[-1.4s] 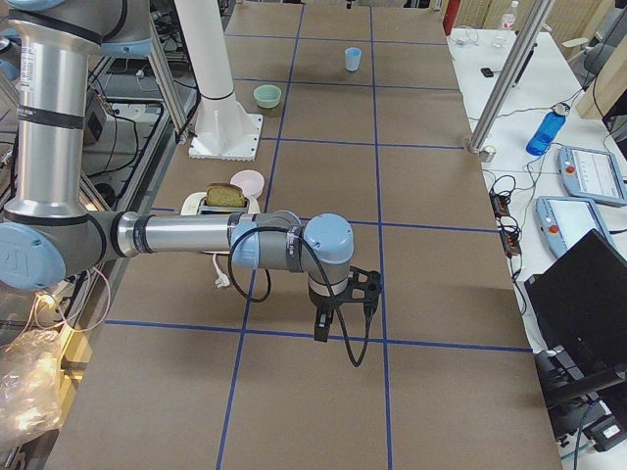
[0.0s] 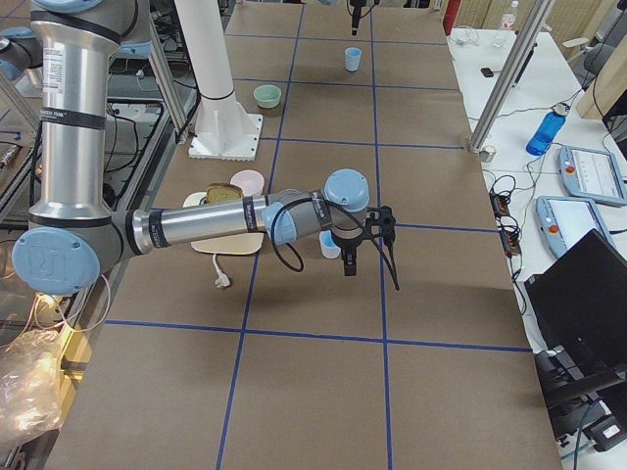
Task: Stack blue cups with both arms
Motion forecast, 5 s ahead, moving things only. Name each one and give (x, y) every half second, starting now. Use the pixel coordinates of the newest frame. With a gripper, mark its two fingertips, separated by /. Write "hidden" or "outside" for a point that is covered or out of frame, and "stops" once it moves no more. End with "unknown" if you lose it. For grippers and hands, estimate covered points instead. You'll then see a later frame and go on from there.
light blue cup: (353, 59) (353, 59) (353, 59) (353, 59) (352, 60) (352, 61) (355, 63) (360, 64) (357, 72) (346, 90) (336, 108)
robot's left gripper: (355, 29)/(353, 36) (352, 37)/(350, 44) (352, 40)/(349, 47) (352, 45)/(351, 51) (353, 49)/(351, 54) (352, 53)/(350, 57) (352, 55)/(352, 55) (358, 57)/(359, 57) (349, 75)/(349, 75) (340, 89)/(340, 89) (332, 100)/(333, 101)
robot's right gripper: (347, 240)/(350, 271) (349, 224)/(355, 254) (337, 230)/(344, 257) (331, 231)/(338, 258) (329, 233)/(337, 258) (329, 233)/(337, 258) (329, 234)/(337, 259) (330, 247)/(338, 272) (330, 247)/(338, 271) (332, 239)/(341, 264) (342, 233)/(349, 256)

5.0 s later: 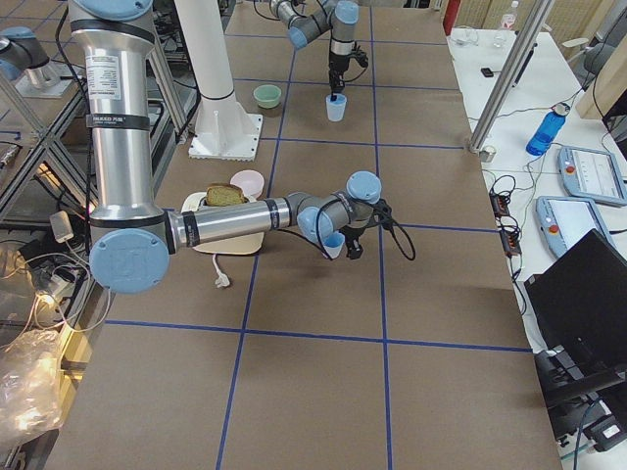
light blue cup: (336, 108) (334, 114) (333, 120) (331, 126) (332, 127) (333, 129) (334, 131) (335, 132) stops
light blue cup: (333, 245) (332, 245) (332, 245) (331, 245) (331, 243) (334, 235) (341, 219) (349, 198) (356, 175) (359, 152) (354, 139)
robot's left gripper: (332, 100)/(333, 101) (328, 110)/(328, 110) (328, 118)/(328, 118) (328, 119)/(329, 119) (329, 121)/(329, 121) (329, 121)/(329, 122) (330, 123)/(330, 124) (333, 127)/(333, 127) (335, 128)/(335, 128) (340, 118)/(342, 123) (350, 95)/(354, 104)
robot's right gripper: (342, 233)/(349, 256) (341, 235)/(348, 257) (339, 237)/(346, 258) (334, 240)/(341, 260) (335, 244)/(338, 255) (338, 246)/(338, 247) (347, 226)/(347, 226) (359, 194)/(359, 195) (364, 170)/(365, 171) (364, 157)/(364, 158) (356, 136)/(356, 136)

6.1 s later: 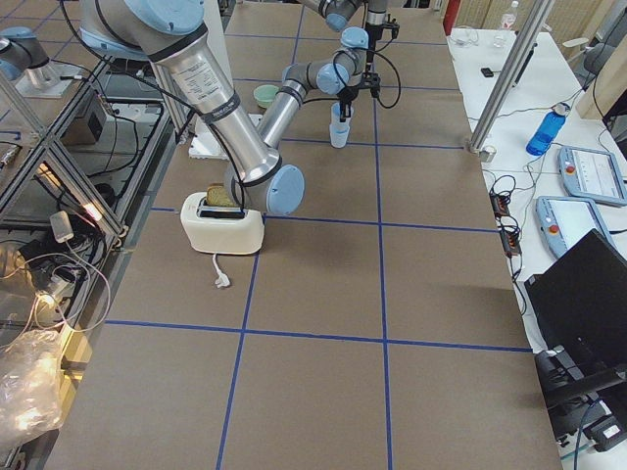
light blue cup: (341, 117) (337, 117) (337, 118) (339, 119) (339, 125) (339, 130) stops
robot's left gripper: (367, 63)/(366, 71) (367, 62)/(366, 71) (367, 62)/(366, 71) (367, 63)/(366, 71) (367, 63)/(366, 71) (367, 63)/(366, 71) (368, 61)/(367, 70) (377, 47)/(374, 55) (382, 27)/(376, 35) outside/(375, 8) outside
robot's right gripper: (342, 122)/(342, 122) (337, 121)/(337, 121) (338, 122)/(339, 122) (340, 122)/(340, 123) (340, 123)/(340, 123) (339, 118)/(341, 128) (342, 111)/(344, 129) (372, 122)/(372, 142) (395, 158)/(393, 179) (395, 225)/(392, 253) (362, 275)/(355, 307)

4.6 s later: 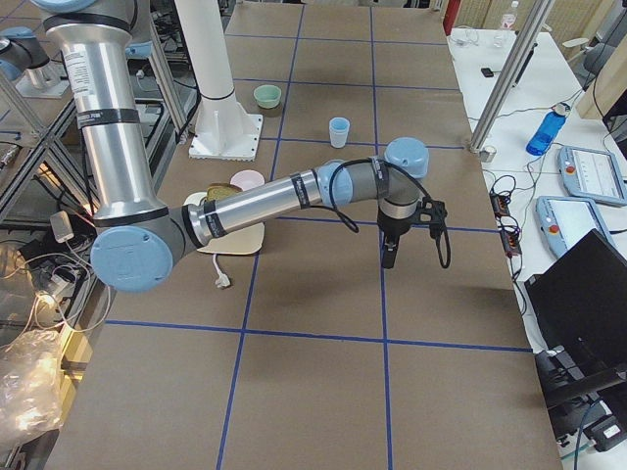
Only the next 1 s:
robot's left gripper: outside/(374, 4) outside outside/(356, 0)
robot's right gripper: (390, 236)/(387, 264) (359, 277)/(352, 309) (352, 279)/(345, 311)

